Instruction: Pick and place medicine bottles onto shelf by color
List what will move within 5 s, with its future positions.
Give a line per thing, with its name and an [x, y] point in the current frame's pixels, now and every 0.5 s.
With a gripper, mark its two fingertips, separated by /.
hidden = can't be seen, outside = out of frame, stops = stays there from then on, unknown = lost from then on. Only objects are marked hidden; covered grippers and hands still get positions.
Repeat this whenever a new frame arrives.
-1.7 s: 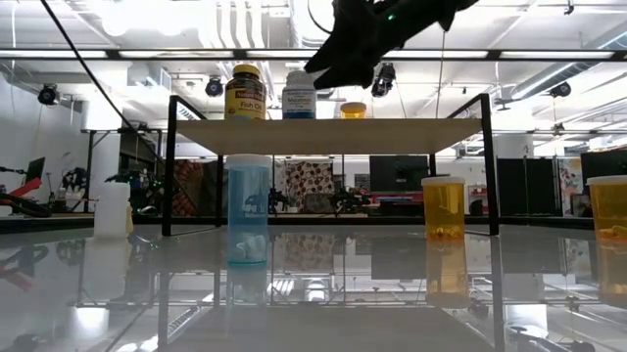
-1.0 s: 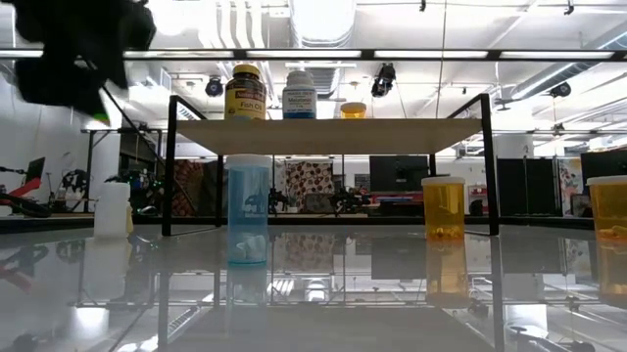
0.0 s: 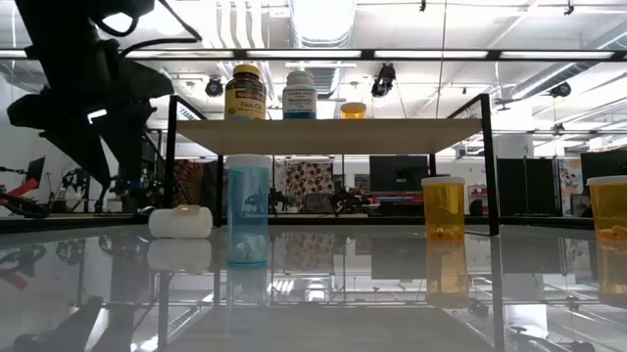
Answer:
small white bottle: [180, 222] [178, 223] [175, 224] [149, 224] [107, 225] [87, 225] [97, 225] [90, 225] [102, 224] [141, 191] [260, 57]
robot's left gripper: [110, 179]/[136, 175] [199, 174]/[198, 171] [203, 195]/[200, 204] [180, 203]/[182, 211] [201, 171]/[204, 163] [151, 148]/[119, 145] [121, 166]/[82, 172] [114, 196]/[61, 205] [129, 221]/[80, 236] [141, 209]/[121, 218] [284, 41]/[287, 35]

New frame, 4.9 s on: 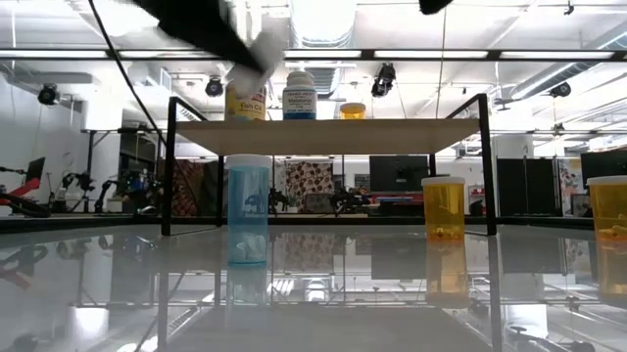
small white bottle: [255, 65] [281, 29] [302, 0] [303, 0] [310, 1] [343, 22] [387, 93] [399, 108] [406, 115] stops
robot's left gripper: [263, 69]/[262, 69] outside outside outside outside outside outside outside outside outside outside
robot's right gripper: outside outside outside outside outside outside [382, 84]/[391, 87] [390, 99]/[400, 101] [400, 106]/[411, 108] [400, 112]/[416, 114] [398, 64]/[414, 74]

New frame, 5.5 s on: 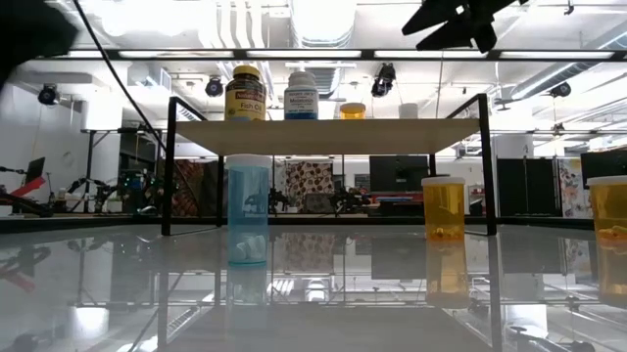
white melatonin bottle with blue stripe: hidden hidden hidden [61, 8] [149, 23] [233, 56] [226, 93] [227, 96] stops
robot's left gripper: outside outside outside outside outside [234, 74]/[230, 68] [227, 100]/[221, 96] [229, 102]/[222, 98] [234, 95]/[226, 92] [264, 26]/[257, 14] outside
robot's right gripper: [407, 29]/[419, 43] [403, 38]/[415, 50] [402, 39]/[414, 51] [402, 40]/[414, 52] [402, 41]/[414, 53] [403, 43]/[415, 54] [405, 47]/[416, 59] [405, 47]/[416, 59] [405, 47]/[416, 59] outside/[426, 12] outside/[489, 31]

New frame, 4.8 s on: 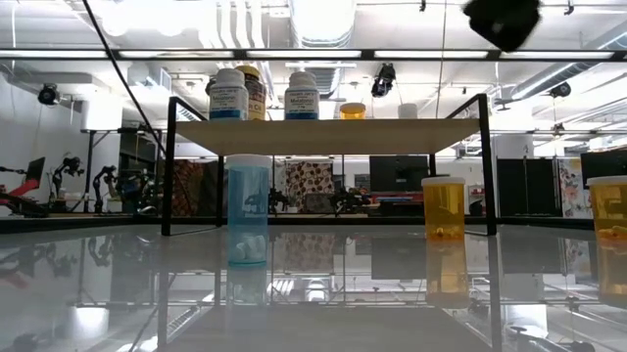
amber pill bottle with white cap: [444, 208] [444, 208] [444, 208] [444, 208] [435, 208] [433, 208] [433, 208] [432, 208] [431, 208] [437, 191] [453, 149]
robot's right gripper: outside/[471, 1] [475, 98]/[484, 113] [436, 141]/[456, 149] [420, 160]/[447, 164] [412, 170]/[432, 166] [421, 126]/[437, 131] [426, 142]/[454, 146] [424, 167]/[453, 166] [410, 180]/[439, 177] [411, 181]/[431, 178] [429, 119]/[443, 125]

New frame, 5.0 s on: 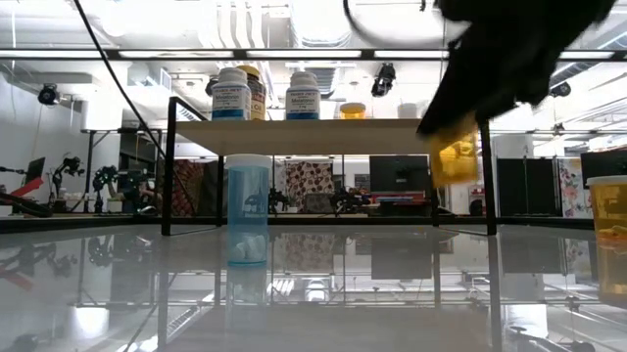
amber pill bottle with white cap: [453, 149] [423, 131] [393, 113] [370, 100] [370, 105] [371, 105] [371, 105] [369, 105] [364, 105] [356, 105] [353, 106]
robot's right gripper: [429, 119]/[443, 125] [394, 23]/[403, 30] [359, 75]/[367, 81] [360, 92]/[368, 97] [360, 103]/[369, 108] [358, 99]/[369, 106] [367, 59]/[376, 70] [408, 57]/[409, 64] [380, 88]/[380, 88] [380, 92]/[380, 92] [420, 50]/[420, 50]

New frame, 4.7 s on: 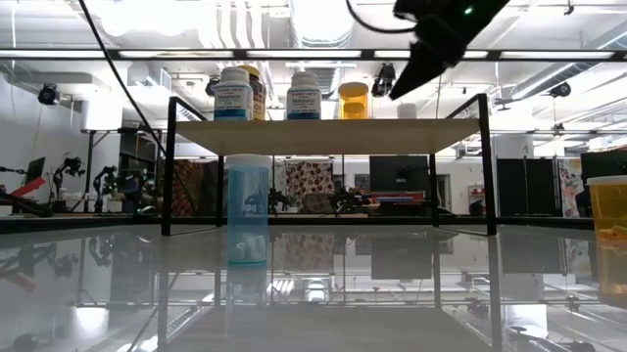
translucent blue pill bottle: [248, 209] [248, 209] [248, 209] [206, 240] [202, 245] [202, 246] [223, 224] [298, 87] [352, 4] [361, 4] [365, 2]
robot's left gripper: outside [243, 37]/outside [264, 130]/[256, 124] [258, 164]/[249, 161] [193, 194]/[216, 183] [196, 232]/[235, 220] [212, 254]/[231, 249] [309, 83]/[313, 80] outside outside outside
robot's right gripper: [396, 90]/[396, 90] [439, 24]/[439, 24] [467, 30]/[467, 30] [474, 49]/[474, 49] [475, 50]/[475, 50] [477, 49]/[477, 49] [471, 44]/[471, 44] outside outside outside outside

